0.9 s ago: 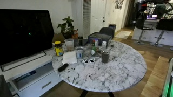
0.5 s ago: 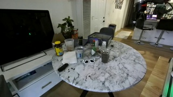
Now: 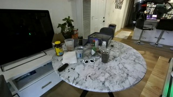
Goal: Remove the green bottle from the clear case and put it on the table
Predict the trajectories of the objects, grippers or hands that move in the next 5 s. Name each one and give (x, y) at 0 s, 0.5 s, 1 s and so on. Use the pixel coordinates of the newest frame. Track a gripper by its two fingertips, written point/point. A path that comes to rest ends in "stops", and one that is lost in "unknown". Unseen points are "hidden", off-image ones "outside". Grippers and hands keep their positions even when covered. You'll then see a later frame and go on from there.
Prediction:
gripper: (142, 26)/(136, 27) (141, 26)/(135, 26) (128, 26)/(122, 27) (111, 28)/(103, 28) (108, 31)/(101, 31) (105, 33)/(98, 33) (101, 38)/(95, 40) (98, 40)/(93, 42) (97, 41)/(92, 43) (96, 43)/(92, 44) (95, 44)/(93, 45)

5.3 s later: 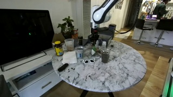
green bottle with red cap: (94, 49) (94, 47) (95, 39) (100, 34) (111, 33) (113, 36) (115, 40) (113, 41) (111, 41) (110, 43) (109, 43)
gripper: (95, 44)/(93, 45) (95, 43)/(93, 43) (96, 34)/(94, 35) (103, 29)/(101, 29) (114, 27)/(112, 27) (119, 31)/(116, 31) (118, 36)/(115, 35) (115, 37)/(113, 37) (113, 38)/(110, 38) (112, 39)/(110, 39) (112, 40)/(110, 39)

